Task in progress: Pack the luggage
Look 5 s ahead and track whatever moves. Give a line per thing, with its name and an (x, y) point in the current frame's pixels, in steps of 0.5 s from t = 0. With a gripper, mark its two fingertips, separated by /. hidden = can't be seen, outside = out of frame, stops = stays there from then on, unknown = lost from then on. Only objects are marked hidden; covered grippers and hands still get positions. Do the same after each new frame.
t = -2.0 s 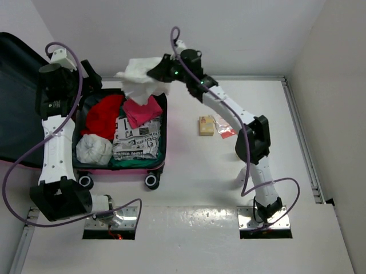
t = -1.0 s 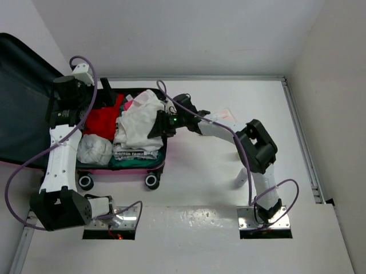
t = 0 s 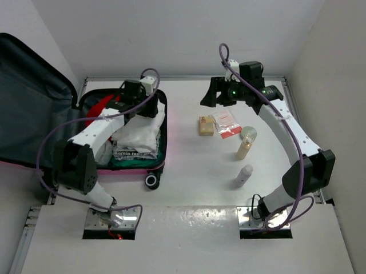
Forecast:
small tan box: (206, 126) (206, 126) (206, 126) (206, 126) (206, 126) (206, 126) (206, 126) (206, 126) (197, 118) (167, 106) (108, 114)
robot's left gripper: (147, 108)/(156, 110) (143, 113)/(159, 118) (134, 105)/(147, 113) (136, 139)/(148, 152) (153, 72)/(174, 83) (190, 106)/(209, 111) (197, 116)/(215, 120) (197, 124)/(214, 128) (194, 125)/(205, 127) (160, 81)/(173, 82) (96, 112)/(108, 113)
robot's right gripper: (203, 102)/(215, 101) (216, 101)/(229, 101) (227, 103)/(240, 104) (240, 101)/(254, 103) (247, 103)/(263, 106) (267, 110)/(283, 118) (265, 118)/(280, 125) (264, 119)/(279, 126) (263, 118)/(276, 124) (238, 120)/(250, 122) (234, 118)/(246, 118)

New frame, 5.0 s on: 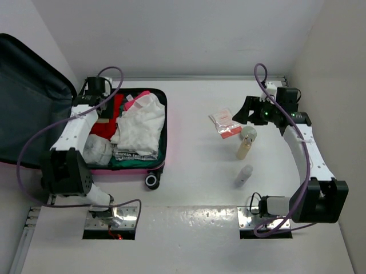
beige bottle: (245, 147) (245, 147) (245, 147) (245, 147) (245, 147) (245, 147) (245, 147) (220, 109) (146, 102) (85, 111) (89, 122)
robot's left gripper: (96, 114)/(108, 115) (107, 86)/(126, 93) (193, 126)/(195, 140) (225, 130)/(226, 144) (238, 134)/(238, 150) (242, 138)/(243, 153) (250, 141)/(251, 149) (237, 121)/(241, 127) (130, 76)/(138, 79) (83, 104)/(91, 104) (81, 113)/(97, 114)
robot's right gripper: (234, 118)/(246, 118) (240, 117)/(253, 117) (261, 126)/(273, 131) (265, 140)/(273, 148) (271, 140)/(278, 149) (275, 139)/(283, 148) (279, 138)/(287, 147) (276, 137)/(283, 146) (257, 133)/(266, 137) (247, 133)/(256, 137) (248, 132)/(258, 136)

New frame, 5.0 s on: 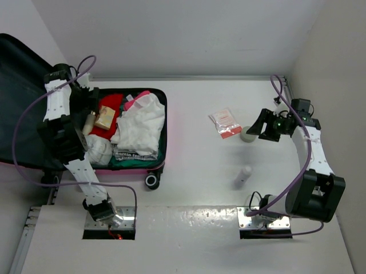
white bottle: (243, 176) (243, 176) (243, 176) (243, 176) (243, 176) (243, 176) (190, 136) (135, 94) (112, 119) (114, 128) (114, 128)
robot's left gripper: (80, 111)/(98, 112) (129, 71)/(141, 90) (203, 146)/(200, 167) (231, 162)/(230, 182) (244, 162)/(246, 181) (250, 170)/(252, 183) (240, 151)/(243, 159) (145, 75)/(154, 78) (110, 116)/(118, 117) (103, 86)/(122, 91) (114, 70)/(136, 76)
robot's right gripper: (248, 132)/(258, 136) (262, 136)/(271, 142) (274, 152)/(281, 160) (282, 148)/(289, 156) (294, 144)/(301, 151) (298, 146)/(306, 153) (287, 145)/(293, 152) (248, 133)/(256, 137) (244, 127)/(253, 130) (246, 129)/(260, 130) (244, 140)/(261, 135)

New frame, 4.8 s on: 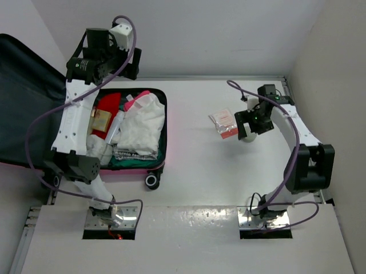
round pale green jar: (248, 134) (248, 134) (248, 134) (249, 134) (235, 122) (184, 106) (126, 132) (110, 137) (107, 156) stops
robot's left gripper: (114, 63)/(136, 70) (117, 71)/(139, 77) (121, 72)/(142, 78) (125, 71)/(145, 78) (110, 66)/(132, 70) (59, 72)/(83, 66) (44, 96)/(66, 86) (42, 101)/(65, 90) (43, 101)/(66, 91) (88, 82)/(109, 83) (106, 81)/(127, 85)
robot's right gripper: (241, 138)/(258, 133) (243, 133)/(260, 128) (242, 136)/(258, 130) (242, 138)/(257, 131) (242, 138)/(254, 134) (172, 107)/(180, 94) (123, 141)/(127, 126) (107, 145)/(111, 130) (105, 153)/(110, 136) (188, 74)/(201, 68) (221, 120)/(234, 117)

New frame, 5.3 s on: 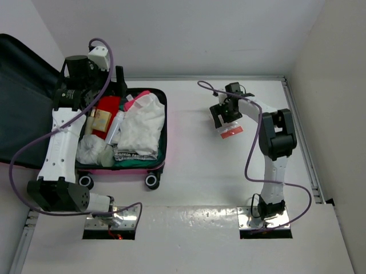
pink suitcase: (83, 119) (83, 119) (83, 119) (83, 119) (83, 119) (83, 119) (88, 120) (111, 127) (120, 129) (120, 129) (123, 130)
clear packet with red strip: (226, 123) (212, 113) (166, 94) (124, 106) (124, 120) (124, 120) (124, 120) hidden hidden hidden hidden
robot's left gripper: (103, 82)/(124, 86) (95, 84)/(117, 87) (78, 90)/(98, 85) (70, 77)/(94, 76) outside/(27, 57) outside/(0, 76) outside (174, 33)/(194, 55) (76, 19)/(110, 24) (31, 105)/(56, 107) (47, 127)/(66, 129)
robot's right gripper: (218, 127)/(230, 121) (223, 122)/(223, 122) (156, 96)/(156, 96) (127, 128)/(133, 117) (140, 93)/(150, 81) (167, 98)/(178, 89) (170, 101)/(181, 92) (200, 101)/(212, 96) (212, 107)/(223, 107) (197, 125)/(207, 124) (192, 136)/(200, 133)

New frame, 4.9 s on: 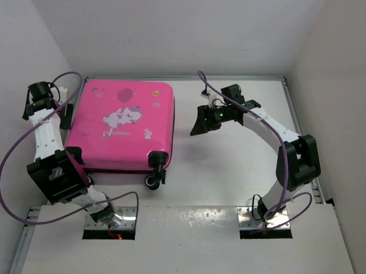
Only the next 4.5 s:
pink suitcase: (121, 130) (136, 129) (166, 124) (183, 114) (189, 110) (189, 110) (189, 109) (188, 109) (186, 108) (184, 108)
robot's left gripper: (46, 126)/(66, 128) (73, 146)/(87, 146) (114, 126)/(126, 127) (128, 124)/(139, 123) (120, 108)/(135, 105) (103, 93)/(121, 92) (104, 103)/(122, 102) (102, 109)/(120, 107) (109, 116)/(124, 114) (119, 121)/(127, 128)
robot's right gripper: (191, 134)/(199, 131) (200, 138)/(210, 135) (214, 126)/(225, 126) (223, 97)/(235, 98) (233, 85)/(247, 85) (231, 139)/(245, 133) (230, 138)/(247, 133) (230, 134)/(238, 132) (226, 119)/(234, 116) (227, 129)/(235, 126)

